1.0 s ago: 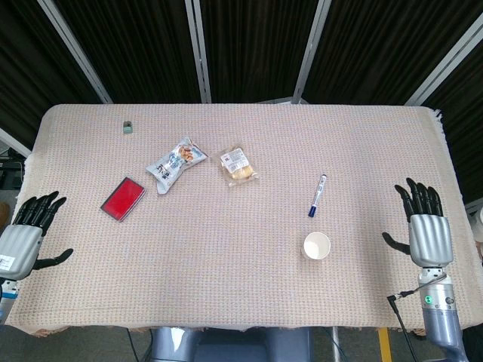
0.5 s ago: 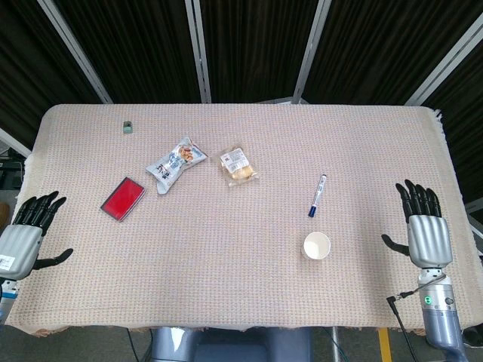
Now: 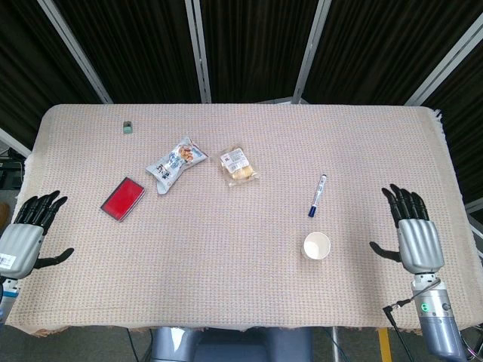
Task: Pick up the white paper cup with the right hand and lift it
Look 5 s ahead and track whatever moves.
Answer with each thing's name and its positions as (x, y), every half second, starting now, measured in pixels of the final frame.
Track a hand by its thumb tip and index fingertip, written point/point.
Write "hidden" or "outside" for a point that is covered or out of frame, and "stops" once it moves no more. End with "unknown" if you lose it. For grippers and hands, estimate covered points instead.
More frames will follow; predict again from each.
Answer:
white paper cup: (316, 246) (316, 246) (316, 246) (316, 247) (311, 248) (296, 243) (301, 237) (318, 228) stops
right robot hand: (371, 243)/(383, 189) (338, 272)/(336, 216) (321, 273)/(316, 224) (315, 265)/(311, 230) (308, 258)/(308, 237) (293, 252)/(294, 232) (304, 245)/(306, 227) (325, 241)/(332, 203) (316, 242)/(323, 204) (308, 241)/(314, 214) (305, 239)/(310, 217)

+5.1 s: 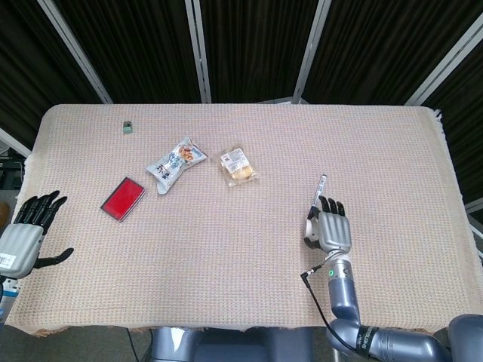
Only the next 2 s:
white paper cup: (320, 230) (297, 222) (297, 224) (299, 230) (307, 228)
right robot hand: (305, 239)/(309, 217) (286, 229)/(292, 208) (286, 228)/(293, 209) (292, 233)/(300, 214) (308, 235)/(317, 216)

